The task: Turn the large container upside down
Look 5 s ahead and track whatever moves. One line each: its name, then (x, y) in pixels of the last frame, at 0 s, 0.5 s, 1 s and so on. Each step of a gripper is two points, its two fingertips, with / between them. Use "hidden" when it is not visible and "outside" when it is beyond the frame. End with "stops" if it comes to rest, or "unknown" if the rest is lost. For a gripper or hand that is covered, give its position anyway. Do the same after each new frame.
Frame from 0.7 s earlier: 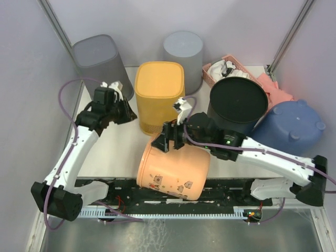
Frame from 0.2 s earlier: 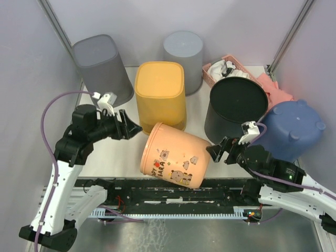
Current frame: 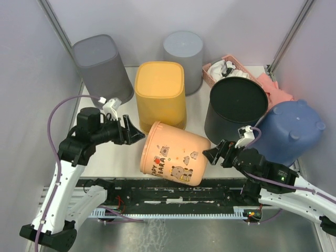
orange cartoon-printed bucket: (174, 154) (168, 153) (161, 152) (152, 150) (148, 158) (142, 167) (142, 167) (142, 167) (122, 146) (112, 132) (112, 132)
robot's left gripper: (134, 134)/(144, 135) (138, 140)/(145, 141) (136, 138)/(138, 138) (128, 127)/(131, 127) (122, 127)/(125, 126) (132, 134)/(135, 133) (117, 92)/(125, 89) (98, 101)/(110, 98) (92, 111)/(105, 106) (94, 112)/(108, 107) (109, 116)/(124, 113)
robot's right gripper: (203, 152)/(217, 152) (190, 153)/(202, 154) (185, 153)/(193, 154) (174, 155)/(181, 154) (162, 142)/(169, 140) (143, 140)/(149, 137) (159, 145)/(169, 133) (175, 188)/(182, 172) (140, 158)/(156, 147) (140, 138)/(157, 131) (190, 127)/(211, 121)

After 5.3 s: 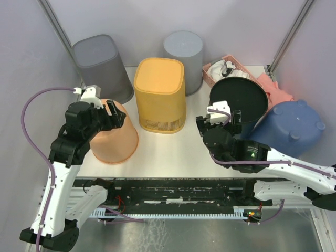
robot's right gripper: (206, 117)/(230, 114) (212, 112)/(237, 111) (209, 113)/(233, 112) (210, 112)/(234, 112) (210, 113)/(234, 112) (211, 113)/(235, 113) (211, 113)/(235, 113) (211, 113)/(235, 113) (211, 113)/(234, 113) (203, 113)/(227, 111) (201, 114)/(225, 111)

